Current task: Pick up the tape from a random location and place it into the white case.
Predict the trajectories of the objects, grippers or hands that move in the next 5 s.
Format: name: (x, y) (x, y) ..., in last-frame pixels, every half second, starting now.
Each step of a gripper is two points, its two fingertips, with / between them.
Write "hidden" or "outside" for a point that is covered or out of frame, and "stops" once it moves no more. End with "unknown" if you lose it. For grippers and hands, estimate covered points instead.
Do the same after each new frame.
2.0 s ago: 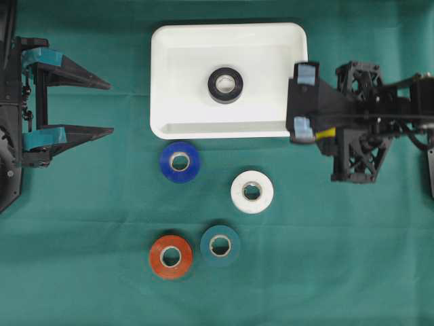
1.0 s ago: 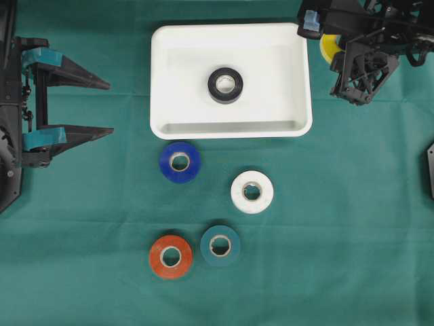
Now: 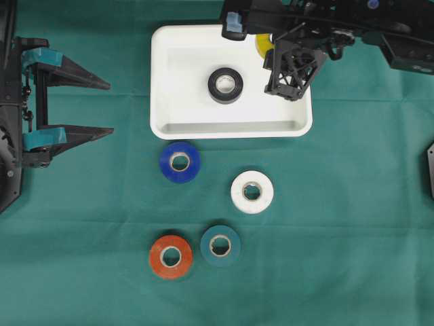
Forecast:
yellow tape roll: (279, 43) (277, 43) (277, 43) (277, 45) (274, 62) (265, 77) (268, 77) (269, 81) stops
right gripper: (283, 21)/(281, 34) (282, 21)/(279, 34) (282, 21)/(279, 34) (282, 23)/(279, 36) (278, 43)/(275, 55) (270, 58)/(267, 70) (272, 58)/(269, 70) (273, 54)/(268, 79) (281, 42)/(275, 69) (292, 24)/(284, 54) (281, 63)/(276, 94)

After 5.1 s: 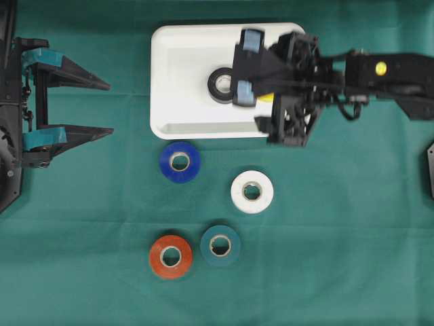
left gripper: (111, 88)/(114, 130) (110, 88)/(114, 130) (109, 87)/(113, 130) (108, 87)/(112, 130) (109, 89)/(112, 132) (110, 100)/(111, 144) (107, 175)/(93, 221) (132, 191)/(117, 237) (157, 207)/(141, 252) (173, 215)/(157, 260) (174, 217)/(159, 261)
right gripper: (278, 71)/(275, 103) (276, 89)/(275, 127) (304, 87)/(301, 131) (347, 90)/(344, 135) (355, 100)/(353, 145) stops

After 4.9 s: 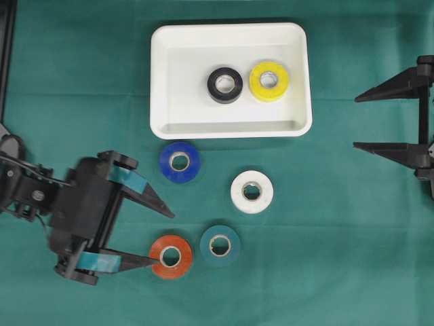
left gripper: (175, 217)/(159, 261) (171, 219)/(158, 261) (172, 219)/(159, 261) (173, 220)/(161, 261) (174, 221)/(163, 260) (176, 223)/(165, 259) (177, 225)/(166, 259) (177, 227)/(166, 258) (174, 235)/(169, 252) stops

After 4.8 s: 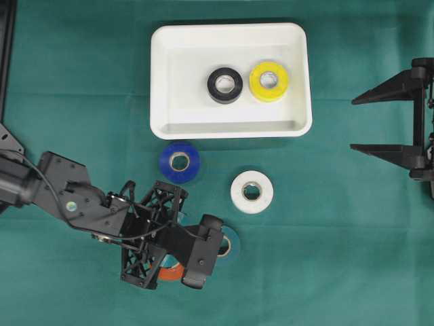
red tape roll: (167, 258) (164, 260) (159, 261) (157, 261) (167, 240) (180, 213) (188, 160) (183, 79) (177, 54) stops
left gripper: (174, 238)/(170, 250) (170, 237)/(166, 251) (166, 236)/(162, 250) (164, 236)/(160, 250) (173, 215)/(169, 229) (184, 188)/(181, 202) (188, 135)/(188, 149) (179, 54)/(181, 68) (171, 28)/(175, 43) stops

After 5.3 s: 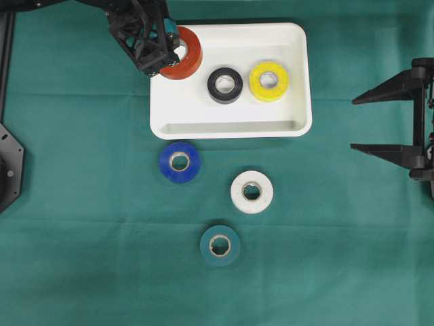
red tape roll: (176, 53) (177, 60) (180, 75) (179, 79) (178, 81) (180, 82) (183, 84) stops
left gripper: (170, 27)/(174, 41) (171, 36)/(175, 49) (174, 55)/(178, 67) (173, 59)/(177, 71) (172, 62)/(177, 73) (173, 62)/(178, 74) (173, 62)/(181, 78) (174, 58)/(185, 79) (176, 53)/(187, 75) (176, 58)/(186, 83) (175, 76)/(182, 109)

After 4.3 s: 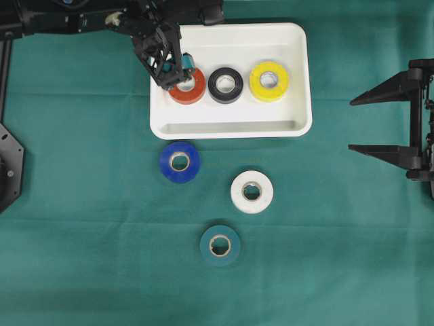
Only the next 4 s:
left gripper: (176, 50)/(187, 73) (175, 68)/(183, 99) (175, 86)/(179, 125) (175, 105)/(176, 151) (132, 96)/(133, 144) (107, 93)/(108, 142) (103, 98)/(104, 146) (96, 104)/(96, 150) (95, 105)/(95, 151)

